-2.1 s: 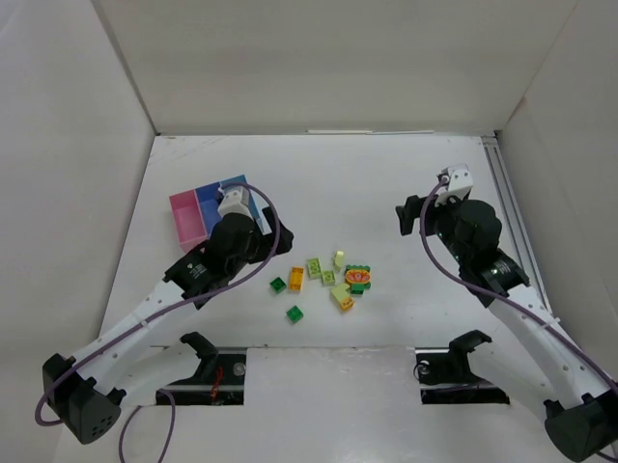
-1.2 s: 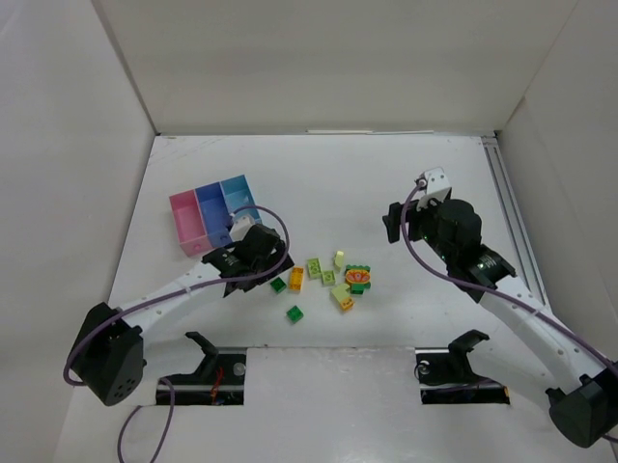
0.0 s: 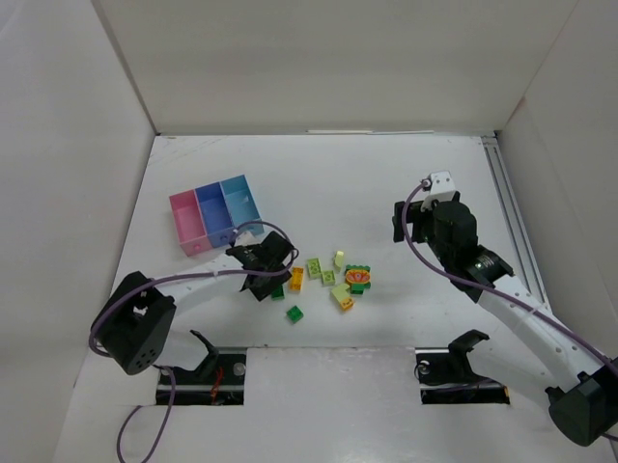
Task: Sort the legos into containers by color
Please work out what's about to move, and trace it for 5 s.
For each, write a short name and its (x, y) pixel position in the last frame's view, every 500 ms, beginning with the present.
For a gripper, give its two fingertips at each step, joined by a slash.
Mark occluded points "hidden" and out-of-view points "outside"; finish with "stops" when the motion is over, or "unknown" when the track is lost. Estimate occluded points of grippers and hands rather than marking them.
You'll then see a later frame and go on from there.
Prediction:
dark green square brick: (277, 292) (280, 294) hidden hidden hidden (191, 217) stops
robot's left gripper: (271, 290)/(284, 280) (275, 296)/(286, 288) (260, 275)/(269, 269) (177, 218)/(183, 209) (174, 221)/(184, 207) (183, 222)/(205, 197) (271, 277)/(305, 267) (281, 322)/(310, 320) (284, 321)/(306, 319) (293, 316)/(304, 315) (287, 290)/(298, 287)
robot's right gripper: (394, 217)/(428, 210) (395, 217)/(430, 211) (396, 217)/(431, 212) (396, 221)/(431, 214) (396, 223)/(431, 216) (386, 237)/(419, 227) (375, 244)/(407, 236) (379, 243)/(412, 237) (380, 242)/(413, 237) stops

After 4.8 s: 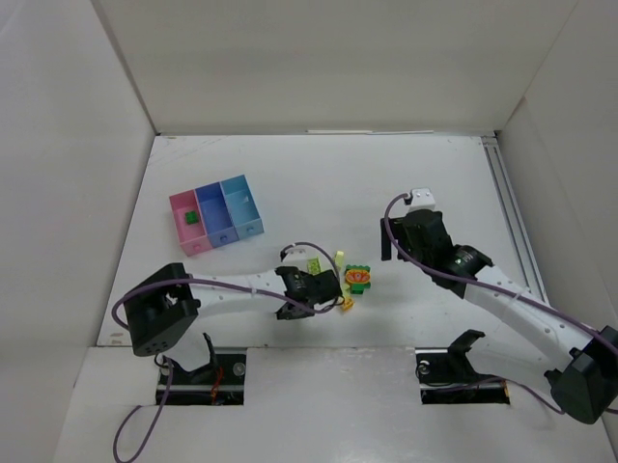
small lime brick: (339, 259) (339, 259) (339, 259) (339, 260) (340, 263) hidden hidden hidden (216, 224) stops
robot's left gripper: (289, 310)/(300, 309) (220, 229)/(228, 221) (181, 217)/(188, 209) (174, 226)/(191, 207) (196, 221)/(222, 195) (205, 249)/(232, 224) (203, 257)/(229, 231) (179, 256)/(200, 223) (174, 261)/(195, 227) (173, 261)/(196, 228) (232, 245)/(262, 225)
robot's right gripper: (384, 242)/(417, 237) (382, 240)/(415, 235) (362, 240)/(393, 231) (341, 246)/(369, 234) (334, 252)/(354, 245) (337, 258)/(348, 254) (298, 234)/(308, 228) (227, 205)/(236, 197) (202, 212)/(215, 201) (216, 216)/(239, 197) (347, 177)/(382, 173)

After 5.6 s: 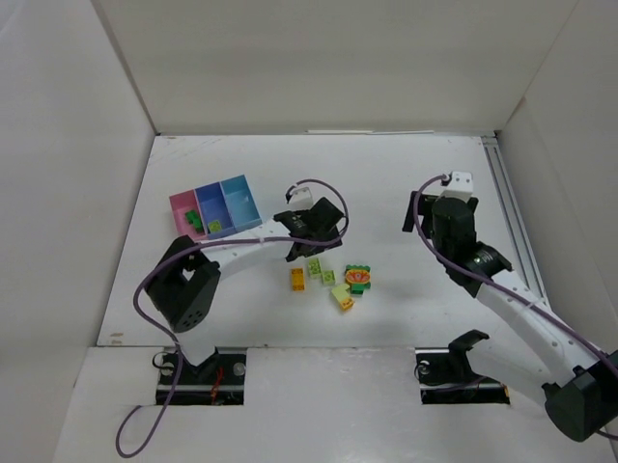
long lime brick: (314, 267) (314, 268) (314, 270) (314, 271) (314, 280) (312, 287) (315, 289) (319, 285) (320, 285) hidden hidden
robot's left gripper: (299, 251)/(330, 242) (304, 257)/(330, 248) (308, 261)/(325, 256) (309, 264)/(318, 261) (304, 259)/(319, 254) (297, 263)/(330, 270) (313, 266)/(337, 289) (312, 276)/(334, 297) (313, 281)/(332, 296) (318, 286)/(333, 296) (321, 288)/(330, 292)
robot's right gripper: (411, 210)/(447, 213) (415, 213)/(450, 216) (416, 214)/(451, 218) (415, 214)/(450, 218) (415, 215)/(450, 218) (413, 218)/(448, 220) (407, 224)/(441, 224) stops

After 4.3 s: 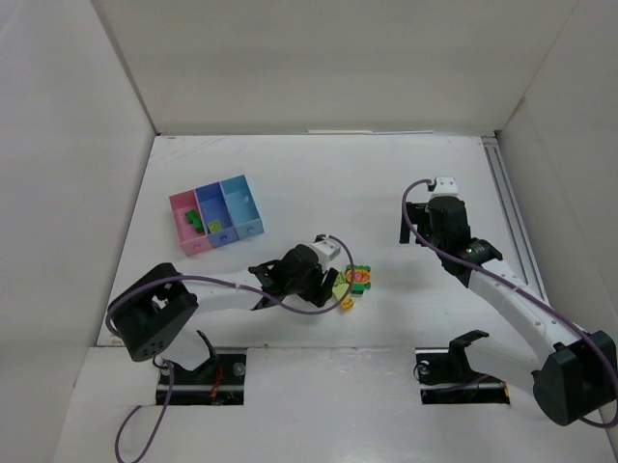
robot's left gripper: (316, 282)/(331, 293) (322, 288)/(332, 293) (309, 282)/(319, 286) (243, 212)/(253, 207) (208, 210)/(216, 204) (198, 215)/(225, 195) (224, 220)/(254, 202) (224, 238)/(254, 220) (226, 239)/(255, 221) (225, 241)/(255, 223) (218, 252)/(246, 230)
robot's right gripper: (404, 226)/(438, 225) (404, 226)/(438, 225) (404, 225)/(438, 224) (407, 222)/(441, 221) (409, 226)/(443, 225) (372, 249)/(401, 235) (330, 278)/(352, 258) (323, 279)/(340, 264) (326, 277)/(341, 265) (330, 279)/(340, 272) (316, 263)/(326, 256)

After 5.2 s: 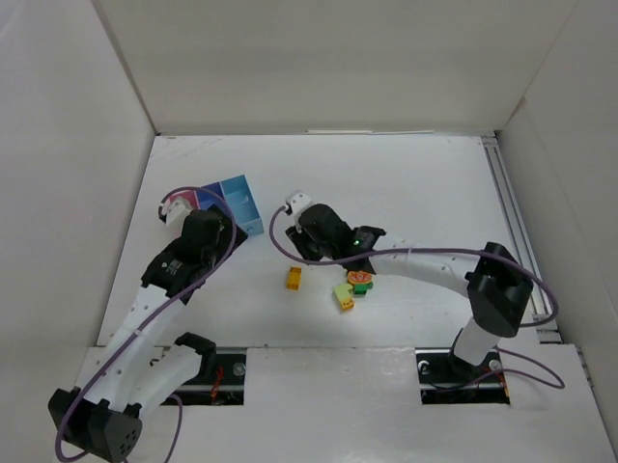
robot's left gripper: (214, 256)/(241, 231) (200, 268)/(219, 236) (197, 270)/(216, 238) (202, 269)/(222, 238) (232, 256)/(261, 236) (273, 270)/(306, 266) (282, 279)/(307, 280) (292, 277)/(301, 278) (284, 256)/(293, 255) (241, 203)/(250, 198) (232, 204)/(240, 199)
robot's right gripper: (298, 248)/(307, 240) (225, 214)/(233, 205) (205, 220)/(219, 204) (208, 218)/(229, 196) (301, 187)/(330, 172) (377, 214)/(410, 209) (389, 222)/(423, 218) (391, 223)/(425, 220) (392, 224)/(425, 220) stops

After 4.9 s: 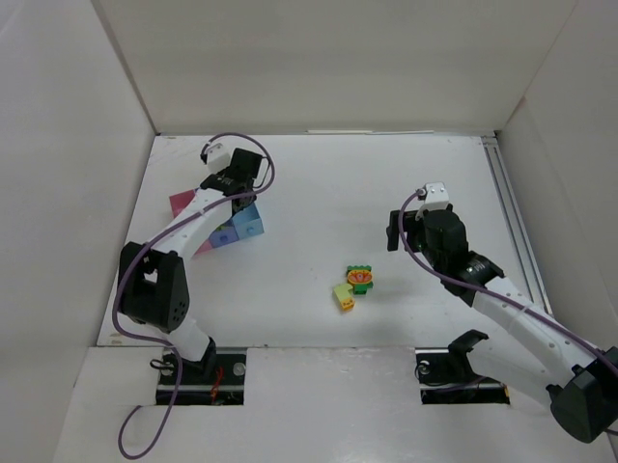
robot's left gripper: (232, 204)/(240, 199) (230, 202)/(239, 197) (230, 204)/(243, 197) (229, 206)/(252, 193) (233, 213)/(266, 199) (271, 257)/(303, 254) stops
robot's right gripper: (388, 228)/(421, 223) (390, 229)/(424, 224) (392, 230)/(425, 225) (393, 230)/(427, 226) (396, 238)/(430, 234) (366, 277)/(393, 263) (348, 277)/(377, 270) (345, 274)/(376, 272) (348, 277)/(375, 277) (353, 277)/(378, 277) (357, 275)/(380, 273)

